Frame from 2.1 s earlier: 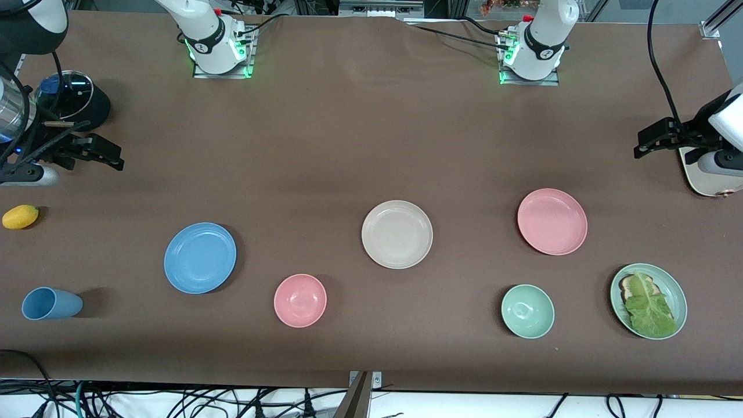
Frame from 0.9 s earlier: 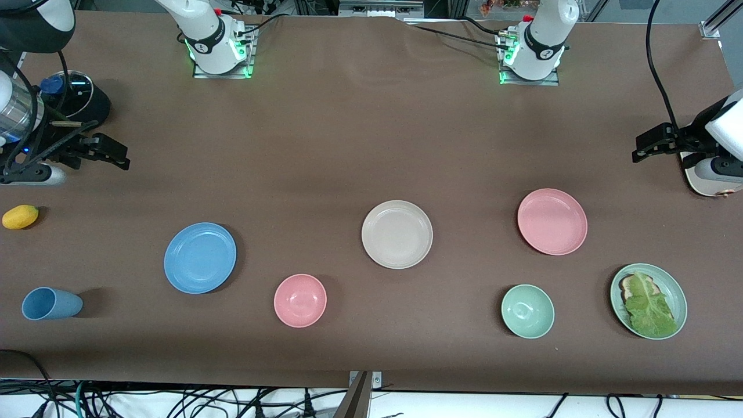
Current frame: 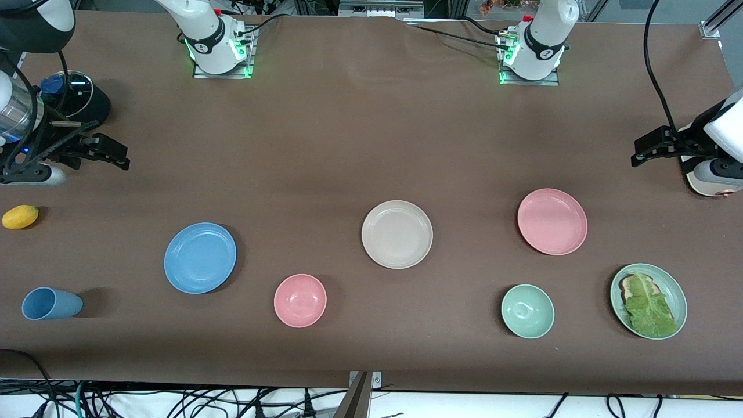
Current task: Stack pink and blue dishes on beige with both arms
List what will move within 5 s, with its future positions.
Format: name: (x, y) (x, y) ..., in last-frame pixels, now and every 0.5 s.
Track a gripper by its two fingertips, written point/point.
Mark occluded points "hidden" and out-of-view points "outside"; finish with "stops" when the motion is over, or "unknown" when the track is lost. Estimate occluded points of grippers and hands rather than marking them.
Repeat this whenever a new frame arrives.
pink plate: (553, 222) (553, 222) (553, 222) (553, 222) (553, 222) (553, 222) (553, 222) (553, 222) (548, 220) (517, 216) (486, 211)
robot's left gripper: (634, 162)/(681, 168) (632, 162)/(679, 168) (632, 162)/(679, 168) (622, 180)/(665, 184) (604, 215)/(639, 216) (583, 219)/(616, 220) (574, 225)/(604, 225) (572, 219)/(593, 221) (578, 222)/(582, 223) (567, 213)/(568, 214) (532, 207)/(534, 207)
robot's right gripper: (80, 165)/(125, 166) (80, 165)/(124, 166) (80, 166)/(125, 166) (78, 168)/(123, 169) (79, 175)/(123, 176) (99, 197)/(140, 199) (112, 213)/(149, 214) (136, 250)/(167, 251) (151, 251)/(180, 251) (158, 245)/(183, 245) (164, 246)/(174, 246)

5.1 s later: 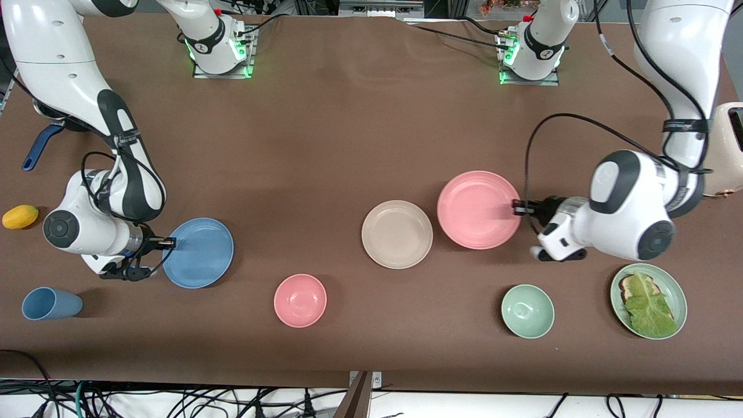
blue plate: (197, 253) (210, 254) (222, 254) (232, 251) (238, 240) (257, 232) (320, 239) (378, 246) (392, 244) (395, 239) (397, 231)
pink plate: (478, 210) (449, 221) (419, 233) (401, 238) (398, 234) stops
robot's left gripper: (515, 203)/(517, 203) (445, 208)/(447, 208) (419, 218)/(421, 217) (435, 225)/(437, 224) (430, 224)/(440, 222) (443, 232)/(472, 227) (507, 225)/(536, 224) (557, 221)/(591, 222) (587, 198)/(627, 200) (603, 162)/(648, 165) (605, 154)/(652, 157)
robot's right gripper: (166, 246)/(172, 246) (165, 252)/(167, 252) (168, 261)/(170, 261) (201, 257)/(203, 257) (194, 244)/(195, 244) (206, 232)/(208, 232) (281, 237)/(283, 237) (347, 238)/(349, 239) (357, 235)/(358, 236) (364, 223)/(366, 224) (364, 216)/(367, 217)

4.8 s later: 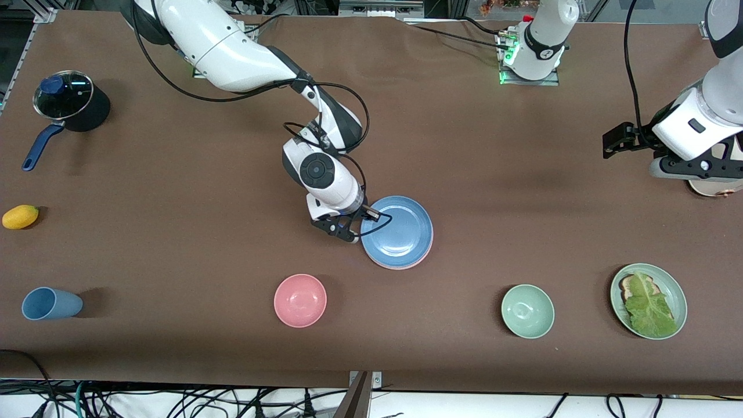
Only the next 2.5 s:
robot's left gripper: (606, 154)/(652, 157) (606, 157)/(654, 161) (610, 159)/(658, 163) (610, 162)/(658, 166) (610, 166)/(657, 170) (610, 169)/(658, 173)
robot's right gripper: (365, 217)/(367, 218) (355, 217)/(370, 224) (289, 235)/(321, 246) (173, 242)/(210, 246) (107, 187)/(147, 192) (95, 169)/(137, 174)

